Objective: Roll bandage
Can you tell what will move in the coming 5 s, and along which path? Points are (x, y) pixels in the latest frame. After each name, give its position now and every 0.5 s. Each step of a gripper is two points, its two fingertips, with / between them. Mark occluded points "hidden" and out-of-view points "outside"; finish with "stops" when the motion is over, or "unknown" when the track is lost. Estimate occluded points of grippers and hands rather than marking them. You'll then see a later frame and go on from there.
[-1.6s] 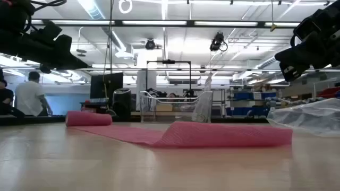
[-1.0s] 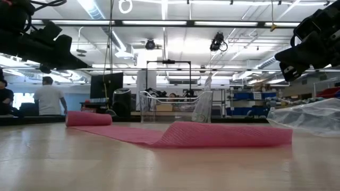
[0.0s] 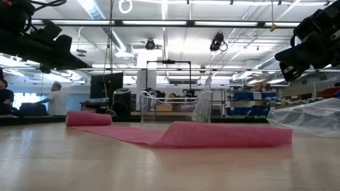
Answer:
pink bandage: (173, 132) (173, 132) (173, 132) (173, 132) (173, 132) (173, 132) (173, 132) (175, 132) (186, 130) (198, 129) (204, 132)
robot's left gripper: (87, 66)/(88, 66) (94, 51)/(94, 51) (99, 32)/(99, 31) (131, 43)/(130, 41) (159, 73)/(158, 70) (196, 107)/(195, 105) (221, 124)/(220, 122) (215, 133)/(215, 132) (216, 134)/(216, 133) (223, 128)/(223, 128) (261, 90)/(261, 90)

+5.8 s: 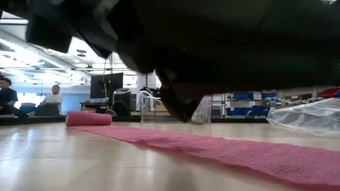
robot's left gripper: outside (272, 38)/(294, 11) (169, 15)/(169, 15) (120, 57)/(119, 57) (90, 107)/(90, 107) (79, 92)/(79, 92) (60, 92)/(60, 92) (63, 116)/(63, 116) (67, 116)/(67, 116) stops
robot's right gripper: (275, 56)/(274, 57) (275, 56)/(274, 56) (275, 55)/(274, 56) (273, 47)/(273, 48) (272, 31)/(272, 32) (265, 32)/(264, 32) (242, 56)/(242, 56) (228, 63)/(228, 66) (224, 62)/(224, 65) (224, 59)/(223, 62) (224, 59)/(223, 62)

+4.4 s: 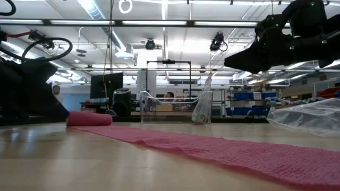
robot's left gripper: (65, 117)/(68, 115) (68, 113)/(71, 112) (68, 118)/(71, 116) (68, 122)/(71, 121) (72, 117)/(75, 115) (71, 121)/(73, 120) (68, 123)/(71, 123) (73, 116)/(76, 115) (72, 118)/(76, 116) (70, 119)/(74, 118) (74, 115)/(78, 114)

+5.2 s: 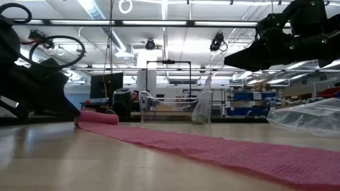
pink bandage: (205, 148) (205, 148) (205, 148) (205, 147) (205, 147) (205, 146) (191, 141) (189, 140) (189, 140) (187, 140) (184, 125)
robot's left gripper: (75, 116)/(80, 115) (76, 119)/(82, 116) (78, 118)/(84, 114) (84, 119)/(89, 115) (87, 117)/(92, 115) (97, 107)/(98, 107) (107, 87)/(108, 88) (110, 89)/(110, 90) (109, 92)/(109, 92) stops
robot's right gripper: (224, 59)/(223, 62) (224, 59)/(223, 62) (224, 59)/(223, 61) (224, 58)/(223, 61) (224, 58)/(223, 61) (225, 57)/(223, 60) (239, 55)/(231, 58) (290, 96)/(265, 100) (324, 127)/(286, 130) (315, 147)/(285, 148) (273, 96)/(271, 96)

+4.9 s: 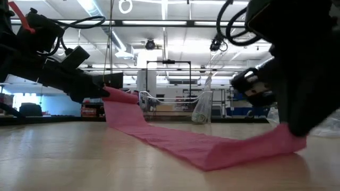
pink bandage: (189, 139) (172, 86) (161, 52) (163, 53) (180, 45) hidden (175, 1) (174, 50) (155, 51) (148, 48) (150, 41)
robot's left gripper: (109, 94)/(109, 94) (118, 88)/(118, 89) (125, 83)/(125, 83) (132, 76)/(132, 77) (153, 88)/(153, 88) (174, 2)/(174, 2) outside outside outside outside outside
robot's right gripper: (286, 131)/(282, 131) outside outside outside outside outside outside outside (201, 14)/(200, 21) (207, 41)/(202, 52) (168, 54)/(165, 66)

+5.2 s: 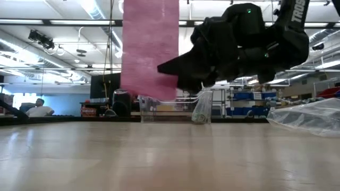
pink bandage: (150, 37) (152, 23) (153, 8) (140, 33) (146, 38) (160, 22) (166, 3) (162, 23) (153, 49) (149, 38) (147, 32)
robot's left gripper: outside outside outside (114, 52)/(114, 52) (121, 65)/(121, 65) (134, 29)/(134, 29) outside outside outside outside outside
robot's right gripper: (158, 70)/(155, 81) (152, 66)/(152, 67) outside outside outside outside outside outside outside/(169, 5) (197, 15)/(192, 28) (175, 17)/(172, 34)

